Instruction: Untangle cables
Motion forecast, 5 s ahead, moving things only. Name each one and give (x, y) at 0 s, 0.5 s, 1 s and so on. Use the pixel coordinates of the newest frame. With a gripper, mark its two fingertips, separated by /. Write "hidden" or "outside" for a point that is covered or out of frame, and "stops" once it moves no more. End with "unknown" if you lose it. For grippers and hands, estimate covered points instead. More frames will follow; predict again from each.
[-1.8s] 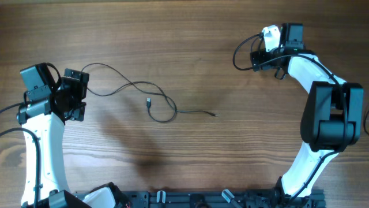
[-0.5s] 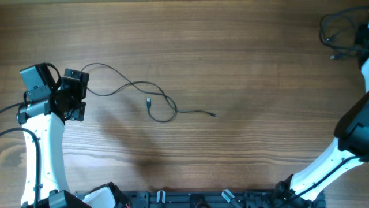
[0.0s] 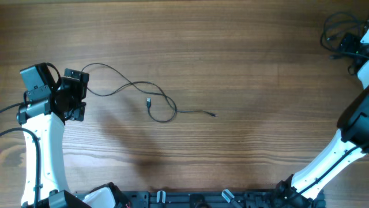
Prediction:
long thin black cable: (143, 94) (143, 94) (143, 94) (143, 94) (143, 94) (146, 90) (226, 70) (281, 58) stops
robot's right gripper: (347, 36)/outside (276, 33)/(294, 42) (179, 82)/(195, 69) (156, 104)/(163, 84) (159, 99)/(165, 85) (173, 85)/(173, 85) (255, 49)/(255, 49) (318, 39)/(318, 39) (298, 41)/(299, 40) (285, 34)/(313, 32) (314, 30)/(355, 31)

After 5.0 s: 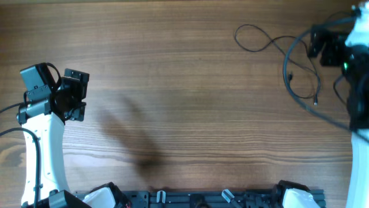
robot's left gripper: (84, 105)/(88, 76) (84, 105)/(88, 76) (84, 105)/(89, 76) (84, 105)/(88, 76) (84, 105)/(88, 76) (84, 105)/(88, 76) (84, 105)/(88, 76) (84, 105)/(88, 76) (84, 105)/(88, 76) (84, 105)/(89, 77) (94, 111)/(104, 84)
robot's right gripper: (314, 30)/(355, 31) (314, 89)/(361, 92) (299, 144)/(346, 143) (304, 121)/(347, 123) (288, 99)/(324, 99) (275, 100)/(308, 97) (272, 103)/(302, 102) (272, 105)/(303, 106) stops

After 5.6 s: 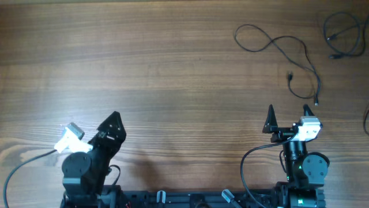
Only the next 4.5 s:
robot's left gripper: (104, 129)/(117, 113) (105, 131)/(117, 117) (104, 130)/(116, 116) (98, 112)/(116, 104) (99, 114)/(122, 107) (101, 111)/(129, 109) (109, 110)/(137, 112) (108, 109)/(137, 112) stops

